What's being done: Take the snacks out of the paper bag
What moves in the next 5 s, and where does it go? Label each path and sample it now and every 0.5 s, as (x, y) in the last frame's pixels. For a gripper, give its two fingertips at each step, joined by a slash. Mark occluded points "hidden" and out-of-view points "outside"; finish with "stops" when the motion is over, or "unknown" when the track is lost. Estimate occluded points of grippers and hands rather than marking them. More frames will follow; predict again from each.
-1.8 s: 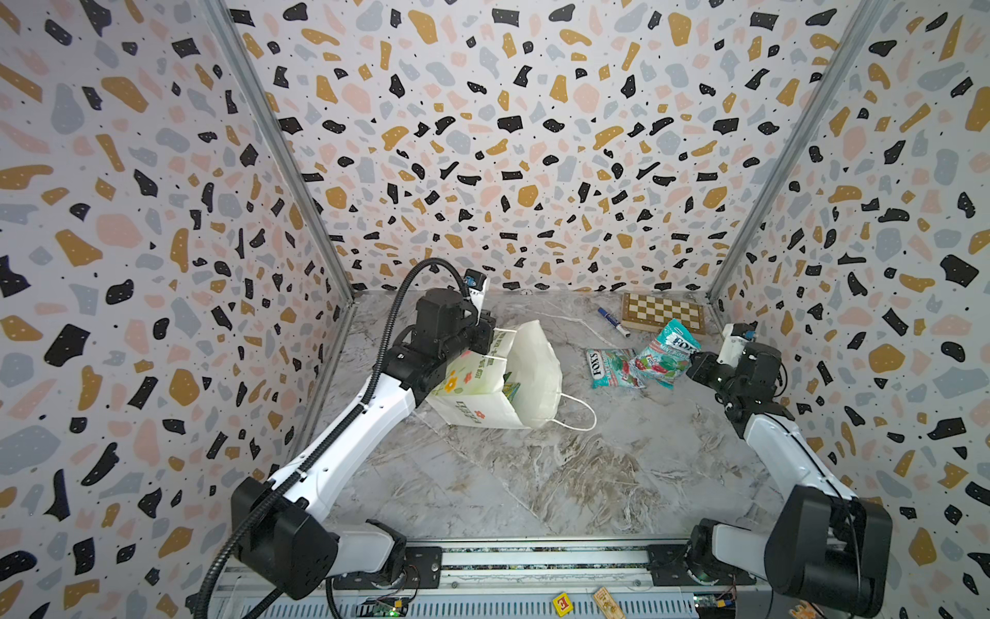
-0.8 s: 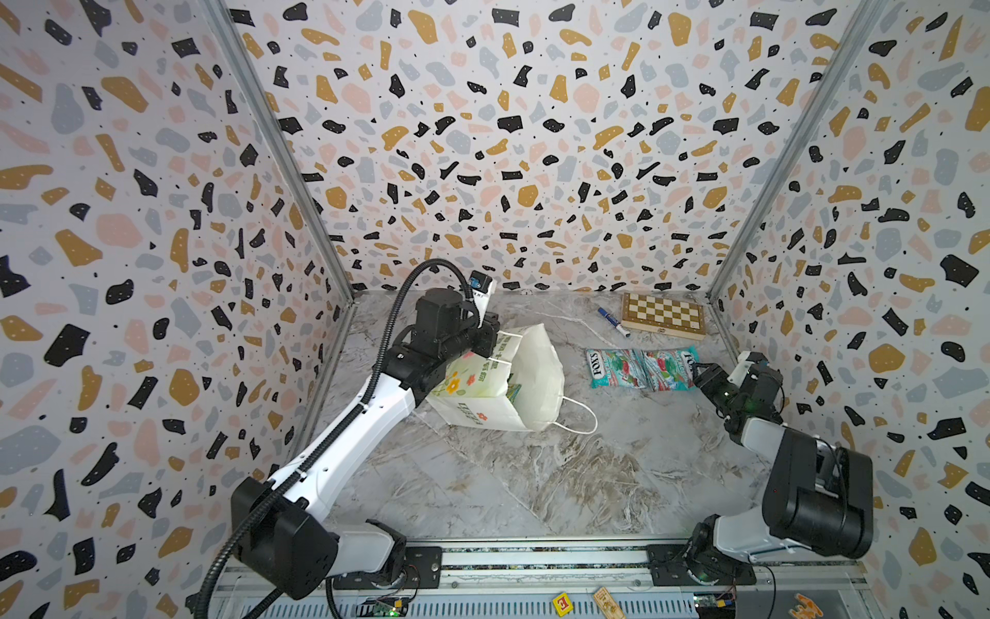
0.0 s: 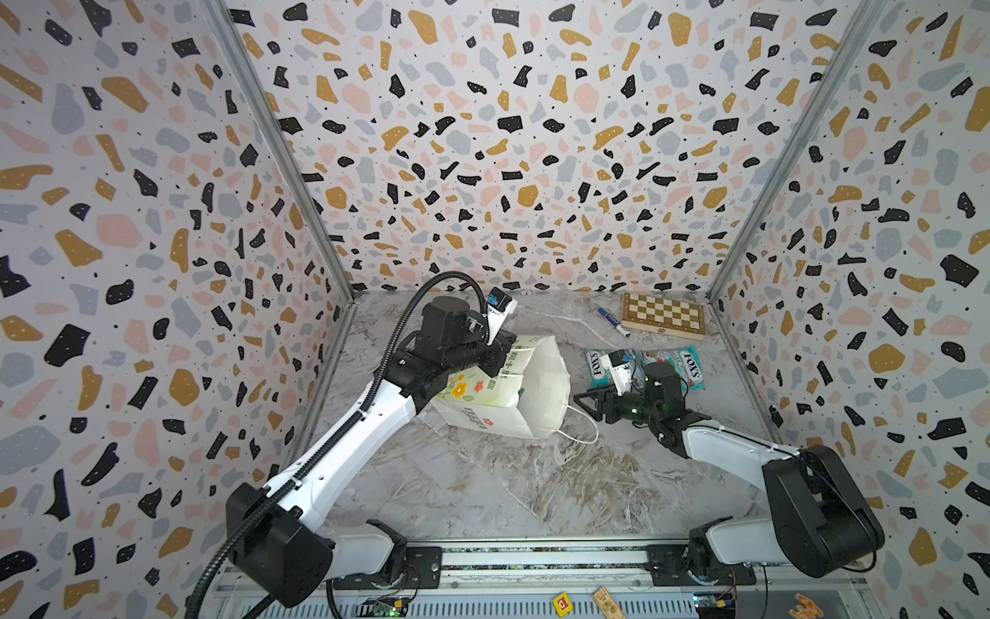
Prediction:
white paper bag: (507, 390) (507, 390) (507, 392) (505, 386) (510, 364) stops
robot's left gripper: (515, 339)/(516, 339) (514, 341)/(514, 341) (509, 337)/(510, 337) (516, 298)/(517, 298) (532, 281)/(533, 282) (512, 298)/(513, 298) (512, 309)/(513, 310) (513, 307)/(514, 307) (514, 308)/(515, 309) (518, 310)/(518, 310) (525, 317)/(525, 317)
robot's right gripper: (573, 399)/(586, 394) (551, 401)/(561, 397) (541, 401)/(542, 401) (541, 393)/(541, 393) (542, 380)/(548, 384) (557, 373)/(575, 374) (512, 379)/(525, 374) (501, 381)/(512, 380) (500, 366)/(508, 368) (499, 359)/(506, 364) (497, 351)/(504, 358)

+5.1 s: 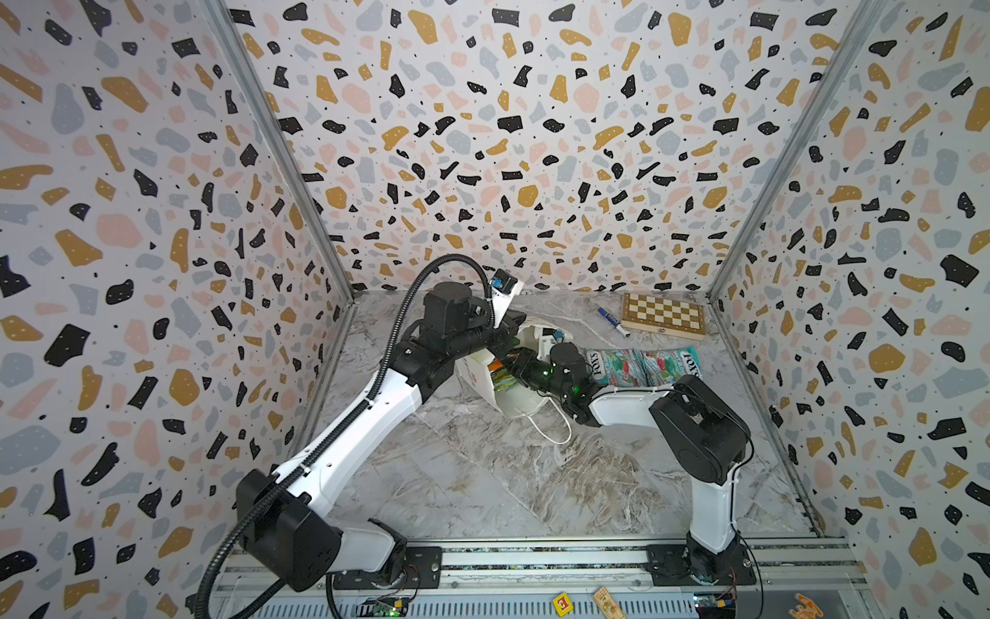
orange candy packet: (504, 359) (508, 359) (512, 358) (512, 358) (515, 355) (520, 351) (531, 337) (592, 331) (631, 372) (621, 400) (615, 414)
robot's left gripper: (527, 318)/(527, 318) (527, 320)/(527, 320) (527, 320)/(528, 321) (527, 320)/(527, 321) (512, 312)/(512, 312) stops
robot's right gripper: (498, 352)/(504, 359) (504, 361)/(511, 369) (504, 362)/(512, 370) (506, 361)/(506, 361) (516, 359)/(517, 359) (524, 346)/(524, 346) (532, 329)/(533, 329) (588, 318)/(589, 318) (640, 369)/(641, 369) (613, 401)/(614, 401) (626, 408)/(634, 411)

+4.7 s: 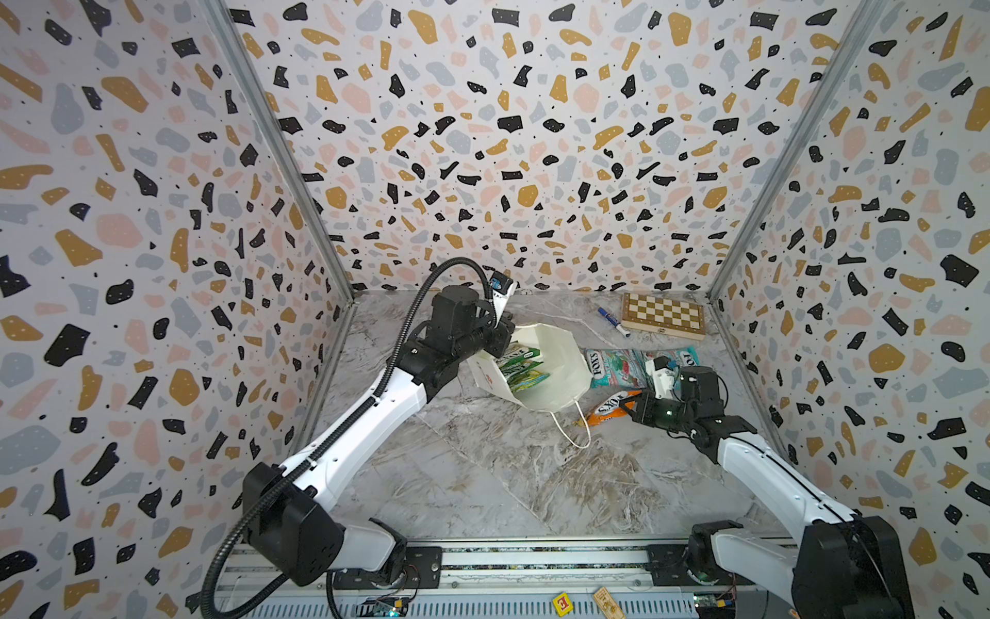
robot's left gripper: (510, 316)/(511, 317) (511, 316)/(511, 317) (513, 317)/(514, 318) (523, 322)/(524, 323) (528, 321)/(528, 321) (528, 321)/(529, 321) (529, 321)/(530, 321) (531, 322)/(532, 322) (537, 326)/(537, 326) (539, 327)/(539, 328) (526, 323)/(527, 323)
robot's right gripper: (619, 404)/(620, 404) (633, 409)/(650, 413) (631, 392)/(649, 395) (566, 392)/(578, 387) (524, 405)/(535, 400) (517, 389)/(530, 390) (516, 371)/(527, 378) (517, 362)/(526, 370) (518, 361)/(527, 370) (516, 360)/(520, 363) (521, 359)/(522, 359)

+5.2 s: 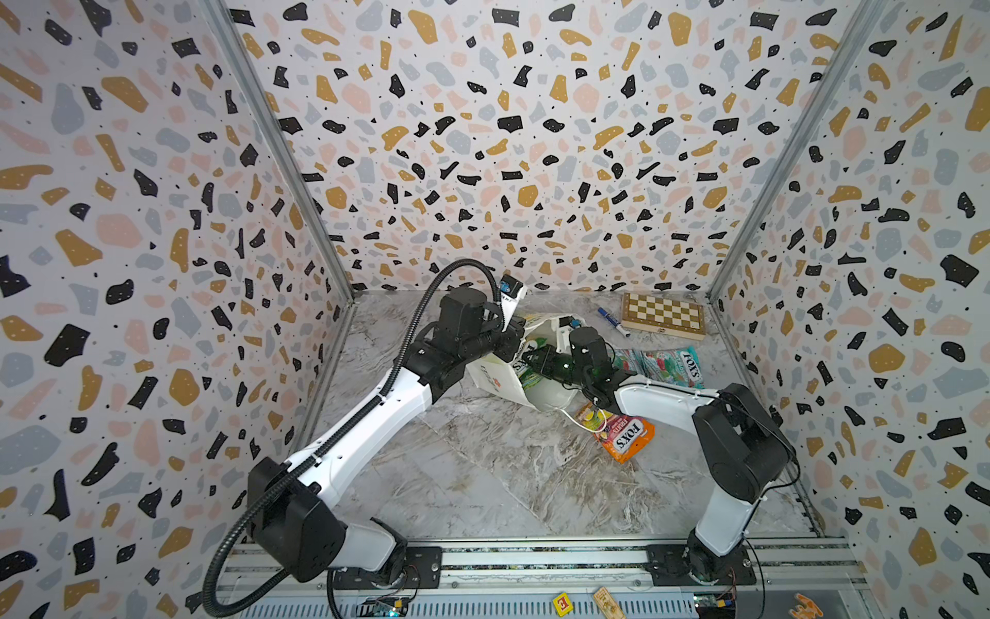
green and yellow candy packet: (532, 364) (548, 362) (565, 360) (614, 353) (635, 375) (657, 397) (676, 417) (681, 427) stops
robot's right gripper: (524, 354)/(525, 355) (538, 352)/(539, 352) (563, 356)/(563, 355) (633, 342)/(634, 342) (685, 379)/(686, 380) (685, 401)/(685, 402) (682, 411)/(696, 421) (700, 407)/(727, 429) (661, 388)/(682, 400) (576, 390)/(592, 386) (529, 405)/(545, 399)

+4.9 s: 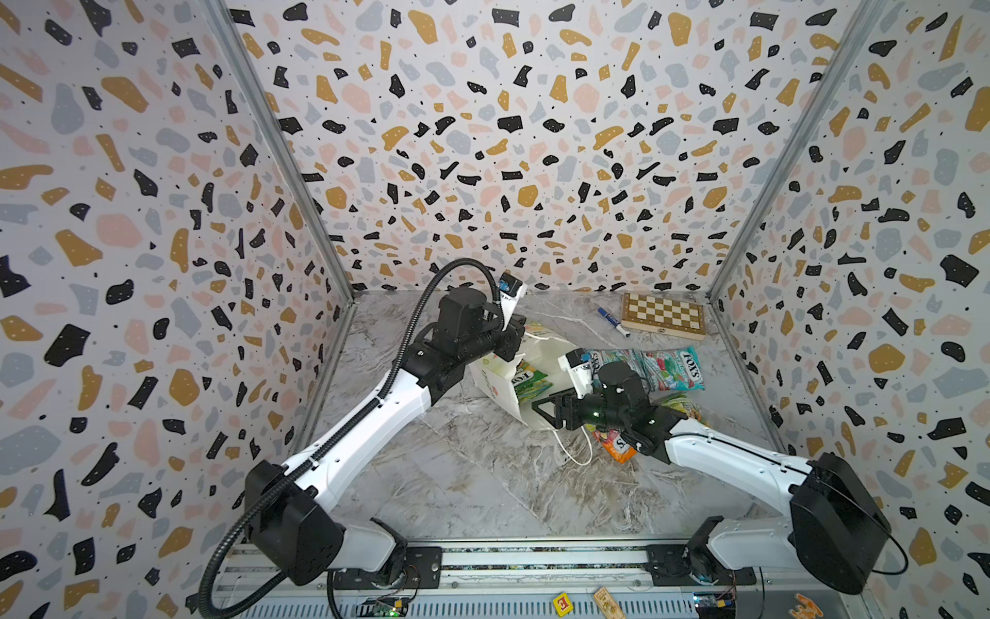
white paper bag: (527, 376) (526, 376) (525, 374) (524, 372) (521, 370) (520, 371) (520, 373) (519, 374) (513, 373) stops
green and yellow candy packet: (527, 382) (527, 382) (527, 380) (527, 378) (526, 374) (529, 367) (556, 351) (603, 340) (606, 348) (576, 350) (566, 357)
yellow and green candy packet: (529, 390) (529, 390) (527, 388) (525, 385) (522, 383) (518, 382) (516, 380) (511, 379) (502, 377) (497, 374) (493, 375)
robot's left gripper: (524, 320)/(524, 320) (524, 320)/(524, 320) (524, 319)/(524, 319) (524, 319)/(525, 319) (520, 317)/(520, 317) (512, 317)/(513, 317) (510, 318)/(510, 318) (509, 319)/(510, 319) (501, 316)/(502, 316) (493, 314)/(493, 314) (493, 314)/(493, 314)
robot's right gripper: (533, 405)/(549, 399) (518, 396)/(536, 392) (520, 380)/(537, 385) (516, 368)/(530, 374) (515, 370)/(515, 370) (526, 355)/(526, 355) (552, 337)/(553, 337) (623, 317)/(624, 317) (605, 339)/(605, 339) (571, 339)/(571, 339) (561, 349)/(562, 349)

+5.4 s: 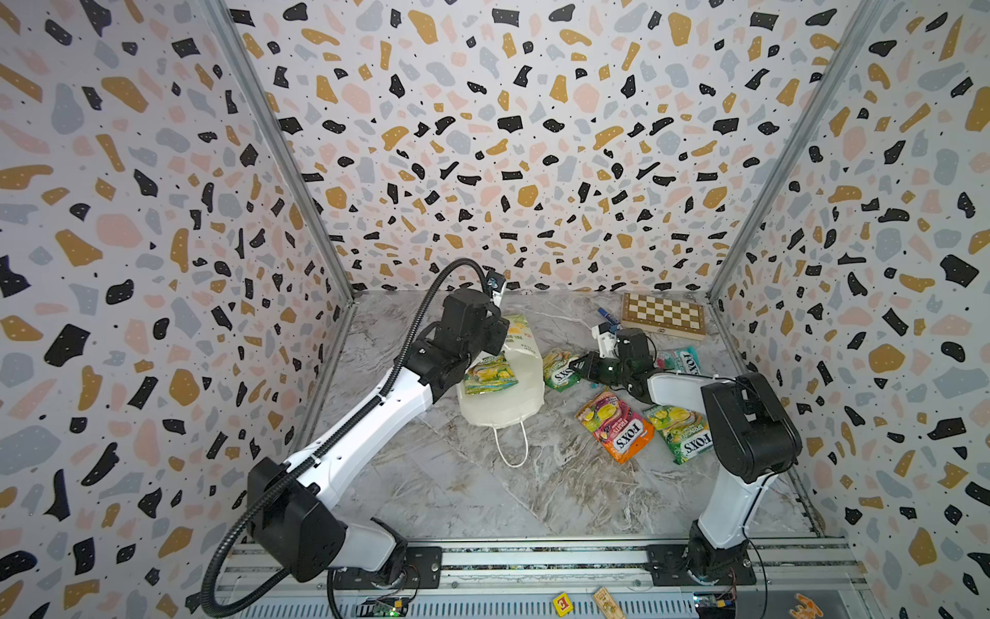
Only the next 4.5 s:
robot's right gripper: (569, 365)/(570, 365) (570, 356)/(588, 361) (574, 351)/(597, 349) (519, 404)/(536, 391) (489, 425)/(506, 411) (487, 415)/(505, 401) (482, 404)/(501, 396) (482, 389)/(499, 394) (482, 385)/(498, 395) (481, 372)/(489, 380)

